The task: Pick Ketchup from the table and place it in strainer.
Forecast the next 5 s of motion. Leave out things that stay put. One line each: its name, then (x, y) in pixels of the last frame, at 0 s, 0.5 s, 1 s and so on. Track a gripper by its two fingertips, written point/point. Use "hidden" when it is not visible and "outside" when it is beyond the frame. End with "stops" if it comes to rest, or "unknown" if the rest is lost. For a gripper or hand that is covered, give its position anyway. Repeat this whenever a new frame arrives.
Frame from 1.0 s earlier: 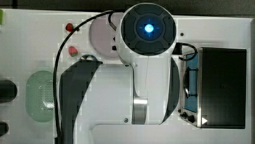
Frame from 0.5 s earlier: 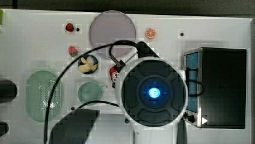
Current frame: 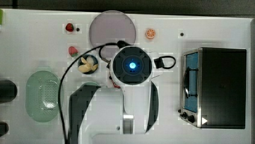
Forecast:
red ketchup bottle: (120, 84) (120, 84) (120, 84) (120, 84) (120, 83) (120, 82) (113, 78) (85, 82) (52, 94) (42, 95) (49, 97)
gripper: (138, 80)/(118, 69) (134, 80)/(115, 80) (129, 80)/(112, 82) (129, 87)/(114, 89) (126, 83)/(116, 85) (128, 84)/(117, 86) (124, 74)/(110, 77) (94, 83)/(80, 85) (58, 95)/(43, 97) (44, 96)/(29, 95) (53, 100)/(36, 98)

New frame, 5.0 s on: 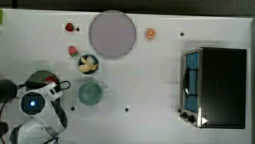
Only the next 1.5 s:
gripper: (53, 100)/(35, 98) (57, 90)/(36, 87) (96, 75)/(76, 65) (139, 92)/(121, 72)

